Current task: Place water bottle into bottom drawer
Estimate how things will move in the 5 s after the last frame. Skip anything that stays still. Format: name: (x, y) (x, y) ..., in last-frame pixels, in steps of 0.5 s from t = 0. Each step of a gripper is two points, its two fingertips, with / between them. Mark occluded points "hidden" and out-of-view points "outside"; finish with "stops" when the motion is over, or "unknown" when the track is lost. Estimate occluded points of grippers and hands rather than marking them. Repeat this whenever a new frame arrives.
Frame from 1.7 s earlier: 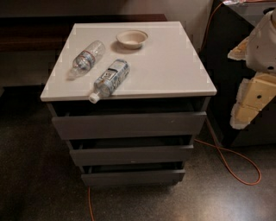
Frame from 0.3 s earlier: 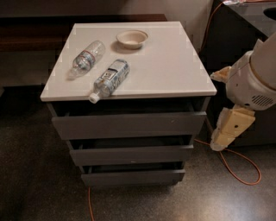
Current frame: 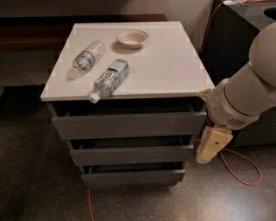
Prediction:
gray bottom drawer: (133, 174) (133, 174) (133, 174) (133, 174) (133, 174) (133, 174) (133, 171) (133, 167) stops
robot gripper: (198, 94)/(200, 161) (192, 103)/(197, 169) (184, 117)/(189, 181) (173, 134)/(179, 194) (163, 151)/(168, 207) (157, 164)/(161, 216) (154, 171)/(157, 219) (152, 176)/(155, 219) (147, 179)/(151, 219) (140, 181)/(146, 219) (133, 183)/(141, 219)

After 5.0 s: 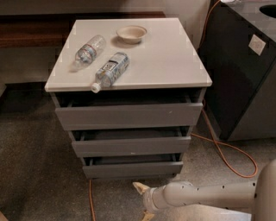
robot gripper: (133, 183)/(141, 219) (141, 174)/(144, 210) (150, 164)/(148, 199) (150, 161)/(148, 194) (150, 158)/(148, 190) (149, 157)/(147, 186) (148, 159)/(146, 178) (147, 161)/(146, 172) (147, 164)/(146, 173) (146, 166)/(146, 174) (146, 168)/(146, 176)

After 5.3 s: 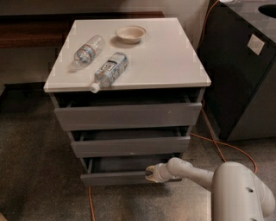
gray bottom drawer: (132, 170) (132, 173) (133, 175) (133, 177) stops
robot gripper: (146, 169)/(145, 177) (145, 174)/(145, 183) (145, 178)/(145, 186) (145, 180)/(145, 188) (144, 182)/(144, 190) (143, 184)/(144, 191) (143, 184)/(144, 191) (142, 183)/(142, 191) (141, 174)/(141, 197) (140, 171)/(140, 194) (139, 175)/(139, 183)

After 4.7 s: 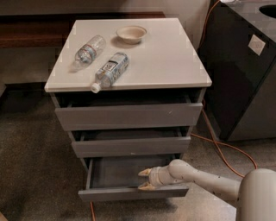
gray bottom drawer: (133, 178) (133, 178) (133, 178) (133, 178) (133, 178) (133, 180) (133, 182) (134, 184) (134, 187) (134, 190) (134, 191)
robot gripper: (138, 174)/(138, 188) (139, 175)/(139, 180) (139, 176)/(139, 178) (139, 176)/(139, 179) (139, 178)/(139, 181) (138, 183)/(138, 185) (138, 188)/(138, 190) (138, 192)/(138, 194) (138, 198)/(138, 200) (138, 203)/(138, 205) (138, 200)/(138, 203)

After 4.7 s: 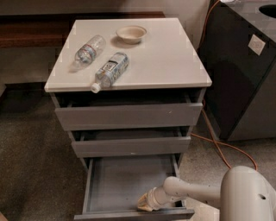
robot gripper: (138, 205)/(138, 207) (139, 198)/(139, 201) (140, 192)/(140, 196) (140, 186)/(140, 190) (138, 180)/(139, 183) (136, 174)/(137, 177) (137, 167)/(138, 171) (139, 150)/(146, 171) (135, 124)/(159, 171) (133, 109)/(164, 157) (132, 104)/(166, 152)

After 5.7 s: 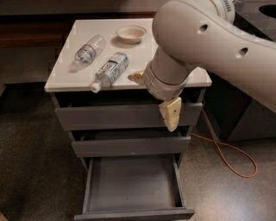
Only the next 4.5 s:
gray bottom drawer: (134, 191) (134, 193) (134, 196) stops
robot gripper: (128, 77)/(171, 131) (119, 62)/(167, 113) (110, 47)/(163, 95) (101, 36)/(158, 81) (93, 32)/(151, 73) (67, 30)/(127, 58) (46, 25)/(106, 47) (40, 30)/(100, 51) (44, 41)/(97, 58) (47, 46)/(98, 62)

